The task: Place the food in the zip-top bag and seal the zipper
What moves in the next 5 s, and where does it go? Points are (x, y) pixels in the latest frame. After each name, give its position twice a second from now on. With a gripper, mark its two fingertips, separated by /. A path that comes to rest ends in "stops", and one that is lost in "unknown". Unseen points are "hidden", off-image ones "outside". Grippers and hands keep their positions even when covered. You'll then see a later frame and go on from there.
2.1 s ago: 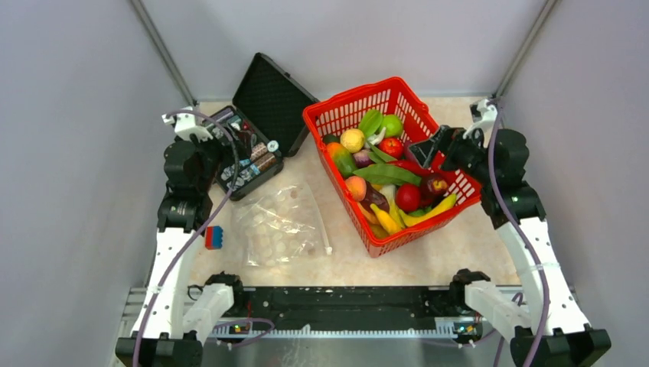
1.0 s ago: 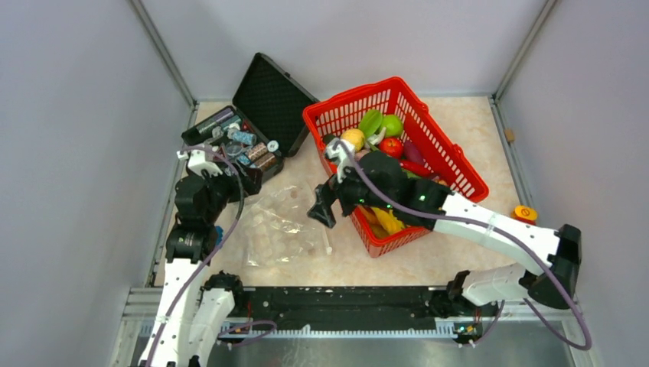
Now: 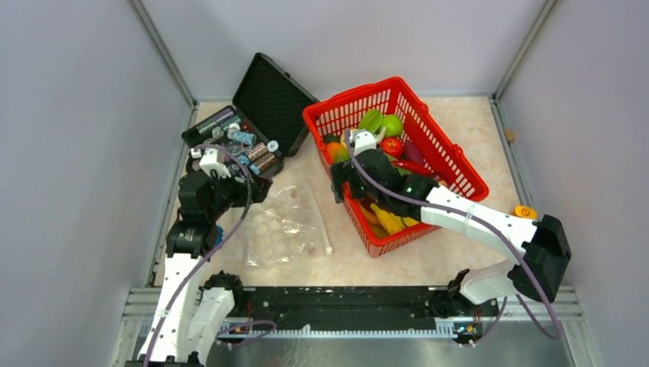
red plastic basket: (392, 164) (391, 166) (391, 166) (419, 152) (452, 145) (462, 143) stops
yellow pear: (352, 140) hidden (351, 141) (378, 127) (409, 119) (418, 117) stops
green starfruit: (370, 123) (370, 124) (370, 124) (398, 112) (429, 105) (437, 103) stops
robot's left gripper: (245, 183)/(270, 180) (235, 181)/(262, 177) (209, 185)/(237, 173) (229, 186)/(256, 177) (253, 189)/(277, 186) (281, 203)/(306, 204) (300, 214)/(326, 216) (307, 214)/(329, 215) (315, 215)/(318, 216) (315, 210)/(315, 210) (304, 197)/(304, 197)
robot's right gripper: (332, 187)/(361, 176) (309, 185)/(337, 166) (287, 211)/(314, 191) (315, 181)/(343, 171) (354, 176)/(383, 168) (356, 186)/(377, 180) (359, 195)/(371, 192) (366, 193)/(377, 190) (368, 194)/(379, 190) (365, 200)/(375, 196) (338, 209)/(350, 205)

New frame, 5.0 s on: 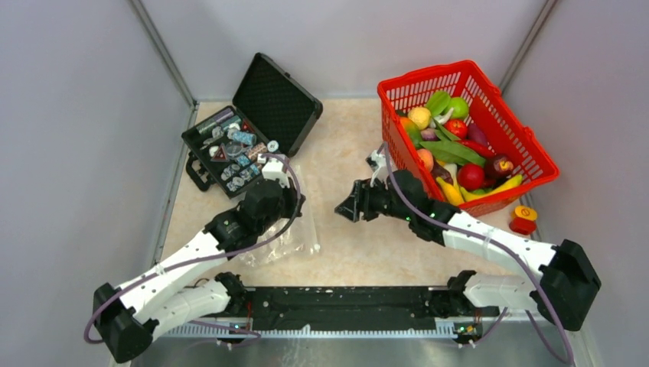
robot's left gripper: (304, 197)/(304, 197) (285, 207)/(303, 206) (255, 211)/(280, 204) (253, 212)/(279, 205) (254, 213)/(280, 206) (255, 212)/(281, 205) (259, 212)/(284, 206) (260, 212)/(286, 205) (284, 194)/(310, 190) (290, 196)/(314, 193) (292, 196)/(310, 196)
robot's right gripper: (336, 209)/(348, 205) (321, 205)/(333, 203) (308, 227)/(317, 227) (303, 228)/(311, 228) (306, 225)/(315, 224) (303, 228)/(308, 228) (299, 228)/(303, 229) (302, 237)/(302, 237) (304, 228)/(304, 227) (310, 221)/(311, 221) (314, 220)/(315, 220)

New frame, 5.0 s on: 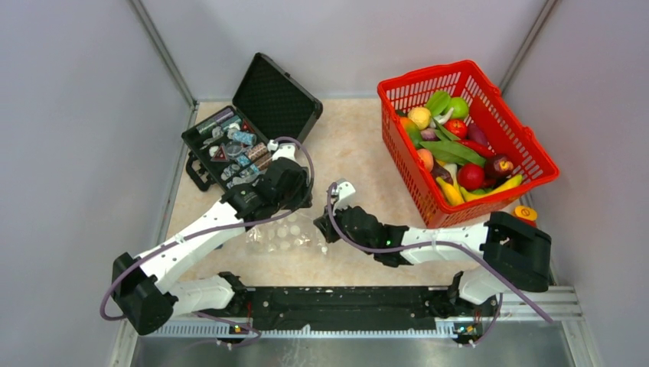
clear zip-top bag: (284, 217) (284, 216) (281, 215) (278, 214) (280, 208) (280, 204) (281, 200) (279, 191) (283, 196) stops
robot's left gripper: (292, 196)/(310, 196) (300, 199)/(309, 199) (302, 197)/(302, 197) (304, 199)/(304, 199) (303, 200)/(308, 200) (302, 203)/(307, 203) (301, 205)/(301, 205) (293, 194)/(293, 194) (299, 200)/(299, 200) (305, 198)/(305, 198) (309, 200)/(309, 200)
robot's right gripper: (314, 220)/(315, 220) (309, 219)/(310, 219) (308, 221)/(316, 216) (307, 220)/(317, 216) (312, 211)/(313, 210) (310, 206)/(310, 206) (318, 205)/(318, 205) (329, 203)/(329, 203) (322, 203)/(333, 200) (379, 145)/(396, 144) (436, 113)/(453, 117)

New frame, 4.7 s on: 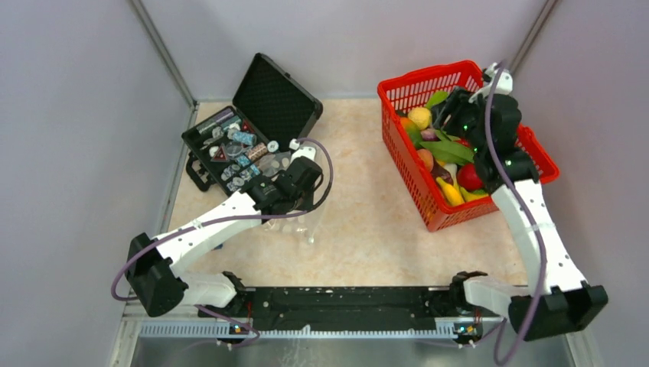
yellow pear: (419, 118) (419, 118) (419, 118) (420, 121) (422, 120) (433, 110) (446, 104) (463, 116) (456, 125) (462, 111) (486, 98)
robot's right gripper: (432, 108)/(449, 112) (433, 127)/(452, 127) (421, 104)/(440, 106) (403, 118)/(421, 120) (407, 124)/(419, 125) (438, 94)/(455, 98) (446, 99)/(463, 104) (466, 108)/(486, 114) (447, 121)/(464, 125) (476, 107)/(497, 114) (475, 95)/(500, 93)

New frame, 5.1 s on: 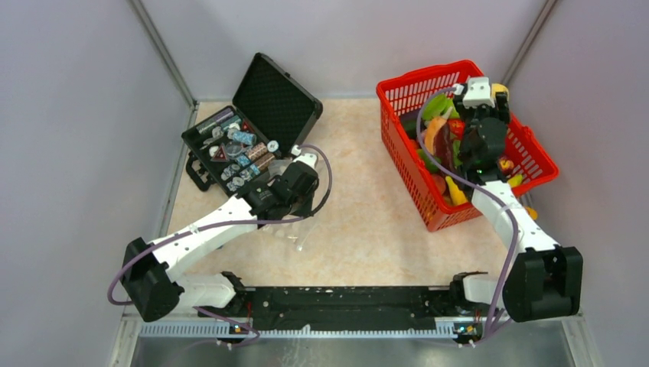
clear zip-top bag: (287, 202) (287, 202) (289, 201) (292, 202) (294, 205) (295, 202) (296, 198) (298, 197) (300, 197) (286, 186) (299, 200)
yellow pear: (495, 95) (446, 95) (358, 182) (341, 183) (341, 191) (325, 199) (304, 207) (302, 211) (308, 214) (293, 205) (290, 217)
robot's left gripper: (309, 206)/(309, 206) (308, 205)/(308, 205) (314, 202)/(314, 202) (319, 204)/(319, 204) (320, 204)/(320, 204) (322, 199)/(322, 199) (315, 192)/(315, 192) (308, 191)/(308, 191) (315, 191)/(315, 191) (290, 175)/(290, 175) (313, 200)/(313, 200)
robot's right gripper: (478, 94)/(502, 92) (433, 94)/(454, 90) (349, 185)/(362, 174) (330, 189)/(342, 175) (331, 195)/(344, 182) (325, 195)/(340, 181) (329, 189)/(350, 171) (366, 143)/(396, 132) (433, 107)/(460, 113) (429, 103)/(452, 111) (423, 97)/(442, 103)

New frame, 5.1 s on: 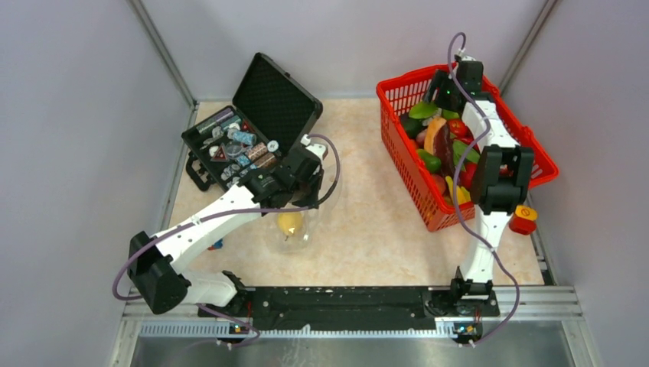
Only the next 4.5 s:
green starfruit: (424, 109) (422, 111) (416, 113) (415, 112) (415, 115) (419, 115) (421, 108) (422, 100) (421, 104) (383, 154)
robot's right gripper: (423, 100)/(441, 105) (415, 103)/(435, 106) (420, 102)/(428, 103) (418, 85)/(435, 88) (403, 110)/(424, 114) (408, 112)/(428, 118) (419, 108)/(427, 111) (419, 93)/(427, 96) (425, 79)/(433, 80) (378, 153)/(383, 150)

